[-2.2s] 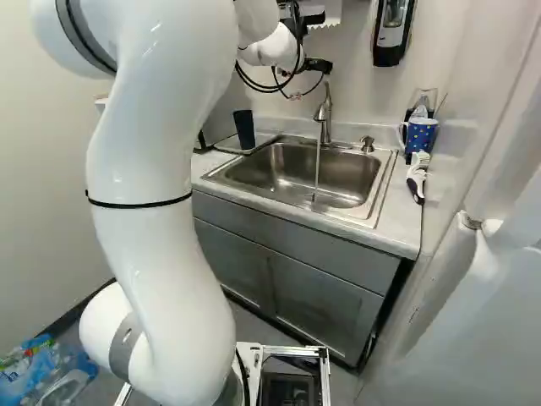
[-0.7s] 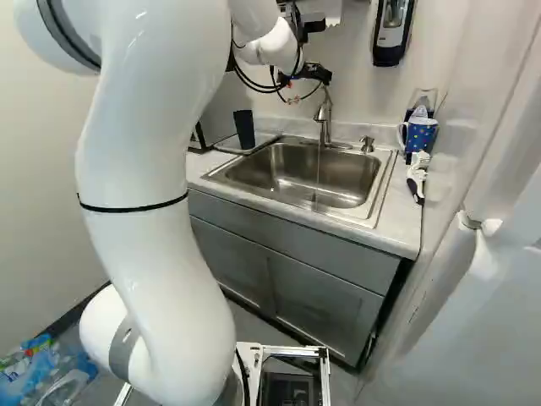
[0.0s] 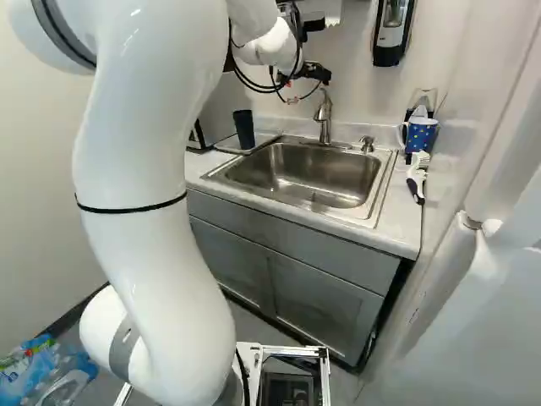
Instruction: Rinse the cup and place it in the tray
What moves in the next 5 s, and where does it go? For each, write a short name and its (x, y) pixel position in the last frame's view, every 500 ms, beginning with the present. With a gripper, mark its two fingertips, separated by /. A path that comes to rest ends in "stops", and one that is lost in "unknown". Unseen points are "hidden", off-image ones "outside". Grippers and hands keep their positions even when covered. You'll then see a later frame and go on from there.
black gripper with orange tips: (288, 85)/(326, 84) (278, 79)/(318, 79) (265, 87)/(306, 86) (255, 95)/(297, 95) (254, 108)/(297, 110) (253, 122)/(297, 125) (265, 134)/(308, 137) (272, 140)/(315, 143) stops

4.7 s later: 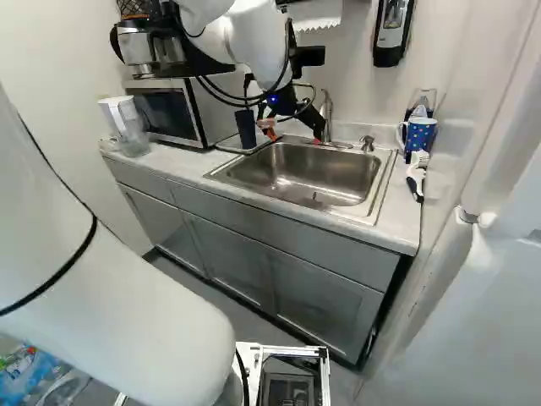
silver faucet handle: (327, 96) (329, 95) (331, 93) (333, 91) (335, 90) stops
black gripper with orange tips: (273, 140)/(316, 143) (273, 140)/(316, 143) (273, 140)/(316, 143) (273, 140)/(316, 143) (274, 140)/(317, 144) (274, 140)/(317, 144) (274, 140)/(317, 145) (271, 143)/(314, 147) (267, 150)/(311, 152) (261, 160)/(304, 159) (253, 167)/(295, 167)

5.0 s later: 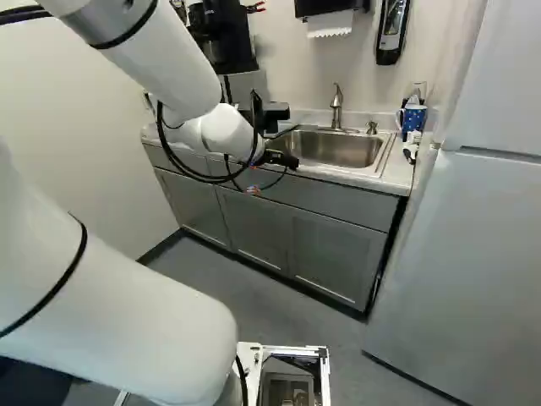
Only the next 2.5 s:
black gripper with orange tips: (253, 167)/(295, 167) (243, 174)/(285, 177) (236, 181)/(278, 185) (231, 185)/(272, 191) (228, 188)/(269, 194) (227, 189)/(269, 195)

